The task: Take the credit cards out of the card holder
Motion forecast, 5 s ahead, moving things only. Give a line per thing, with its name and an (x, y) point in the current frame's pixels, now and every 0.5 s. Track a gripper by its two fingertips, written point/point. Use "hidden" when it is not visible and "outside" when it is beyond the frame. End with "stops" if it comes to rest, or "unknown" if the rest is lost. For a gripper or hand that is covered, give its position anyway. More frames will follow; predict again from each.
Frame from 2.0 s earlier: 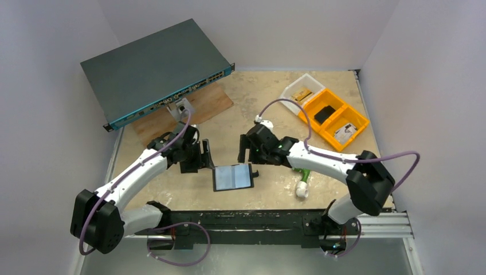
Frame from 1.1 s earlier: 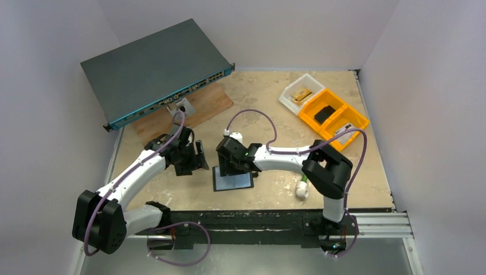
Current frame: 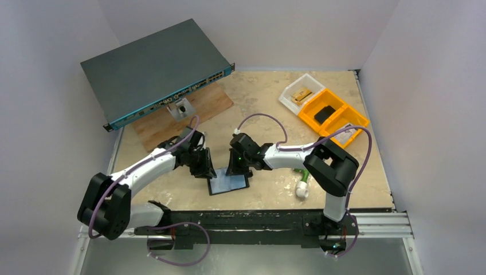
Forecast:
robot's left gripper: (212, 177)/(216, 176) (220, 178)/(220, 178) (222, 178)/(223, 178) (225, 178)/(226, 177) (231, 176)/(231, 176) (242, 172)/(243, 171) (242, 169)/(243, 169) (213, 164)/(217, 163) (206, 173)/(211, 171) (207, 175)/(212, 173) (216, 178)/(217, 177)
robot's right gripper: (228, 174)/(228, 174) (227, 174)/(228, 174) (224, 173)/(229, 173) (224, 169)/(235, 169) (228, 161)/(239, 162) (239, 159)/(249, 161) (243, 159)/(253, 161) (228, 169)/(238, 168) (222, 177)/(232, 174) (224, 177)/(227, 176) (225, 176)/(227, 176)

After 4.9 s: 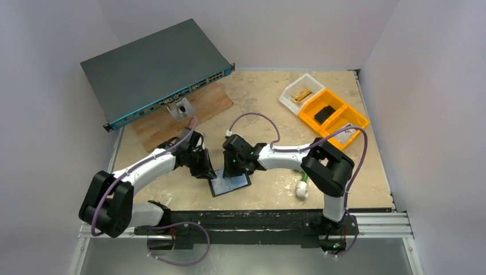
robot's left gripper: (214, 177)/(216, 176) (219, 179)/(220, 178) (220, 178)/(221, 178) (221, 177)/(222, 177) (224, 178)/(224, 177) (225, 177)/(225, 177) (225, 178)/(226, 177) (224, 177)/(224, 177) (226, 177)/(226, 176) (228, 176)/(229, 176) (238, 169)/(238, 169)
robot's right gripper: (225, 177)/(226, 176) (226, 175)/(228, 175) (226, 173)/(232, 174) (230, 171)/(237, 171) (228, 173)/(235, 172) (229, 177)/(235, 176) (232, 179)/(233, 178) (236, 176)/(237, 176) (231, 176)/(231, 177) (233, 173)/(238, 173) (239, 168)/(244, 169)

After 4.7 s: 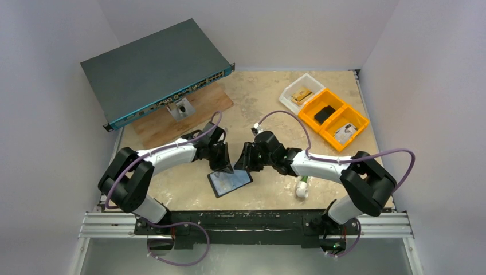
robot's left gripper: (233, 172)/(233, 171) (240, 168)/(241, 167) (241, 169)/(242, 169) (246, 173)/(247, 173) (240, 167)/(242, 167) (220, 177)/(221, 176) (218, 178)/(218, 178) (219, 178)/(220, 178) (222, 178)/(223, 177) stops
robot's right gripper: (235, 167)/(240, 168) (243, 168)/(248, 169) (245, 165)/(250, 165) (244, 167)/(250, 167) (243, 168)/(248, 168) (232, 176)/(237, 175) (228, 177)/(233, 176) (226, 178)/(231, 177) (228, 177)/(233, 177) stops

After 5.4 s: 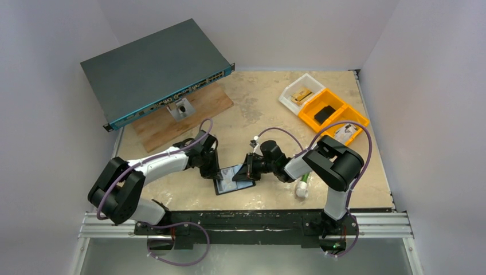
robot's right gripper: (233, 179)/(233, 179) (233, 179)/(233, 179) (234, 179)/(234, 179) (235, 177)/(236, 178) (236, 176)/(237, 177) stops

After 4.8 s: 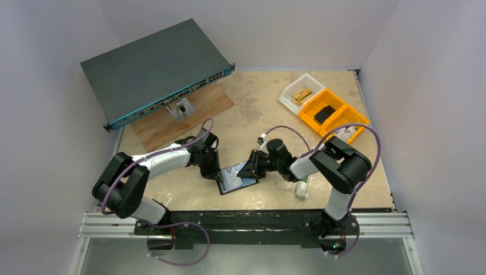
silver credit card: (234, 178) (234, 178) (235, 177) (238, 176) (241, 174) (241, 174) (241, 174) (241, 174) (241, 174) (243, 173) (252, 164)
robot's right gripper: (237, 174)/(239, 175) (237, 176)/(238, 176) (239, 175)/(240, 175) (248, 171)/(248, 171) (245, 171)/(248, 172) (243, 171)/(246, 173) (243, 171)/(246, 173) (242, 171)/(246, 173) (242, 173)/(244, 174) (245, 173)/(246, 173) (253, 165)/(254, 165)

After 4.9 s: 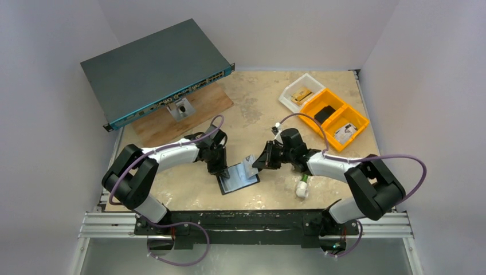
silver credit card: (251, 166) (258, 154) (300, 127) hidden hidden hidden (345, 133) stops
robot's left gripper: (228, 176)/(228, 176) (218, 165)/(233, 163) (208, 164)/(227, 167) (206, 167)/(225, 170) (206, 168)/(225, 172) (206, 169)/(225, 173) (205, 168)/(224, 172) (202, 168)/(221, 170) (194, 172)/(215, 170) (194, 176)/(214, 171) (195, 178)/(215, 173)
robot's right gripper: (253, 165)/(254, 165) (261, 154)/(261, 154) (303, 127)/(303, 127) (341, 118)/(342, 118) (351, 129)/(352, 129) (344, 123)/(356, 130) (341, 107)/(360, 119) (278, 113)/(300, 119) (240, 152)/(258, 151) (231, 173)/(241, 170) (228, 180)/(237, 177)

